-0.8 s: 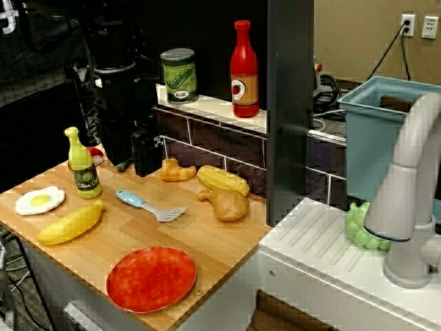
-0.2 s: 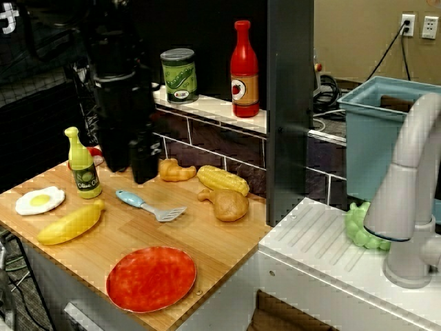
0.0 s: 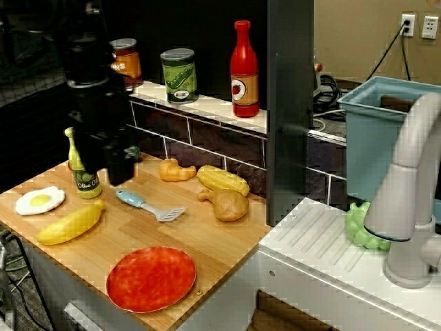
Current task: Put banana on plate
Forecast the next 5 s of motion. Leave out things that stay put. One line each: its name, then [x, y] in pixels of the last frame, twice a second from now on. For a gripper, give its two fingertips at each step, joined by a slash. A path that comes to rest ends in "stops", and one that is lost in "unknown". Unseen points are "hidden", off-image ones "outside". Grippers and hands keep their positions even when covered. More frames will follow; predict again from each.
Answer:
yellow toy banana: [72, 225] [72, 225] [72, 225] [72, 225] [72, 225] [72, 225] [72, 224] [78, 225] [110, 208] [122, 233] [132, 251]
black robot gripper: [93, 171]/[121, 183] [64, 175]/[91, 187] [59, 190]/[84, 202] [66, 198]/[89, 211] [67, 204]/[89, 218] [67, 211]/[88, 225] [69, 216]/[89, 230] [77, 219]/[96, 232] [110, 203]/[130, 215] [122, 228]/[143, 242] [125, 245]/[147, 261]

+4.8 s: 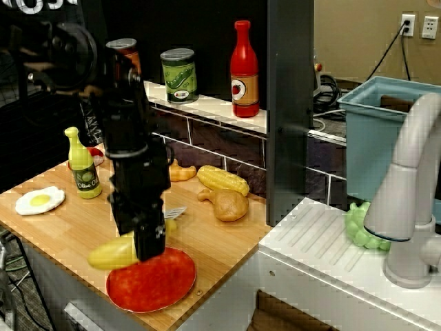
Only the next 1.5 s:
yellow toy banana: [130, 248] [135, 256] [140, 263] [145, 270]
black robot gripper: [129, 243]/[150, 258] [120, 248]/[142, 264] [112, 253]/[134, 271] [103, 258]/[126, 277]

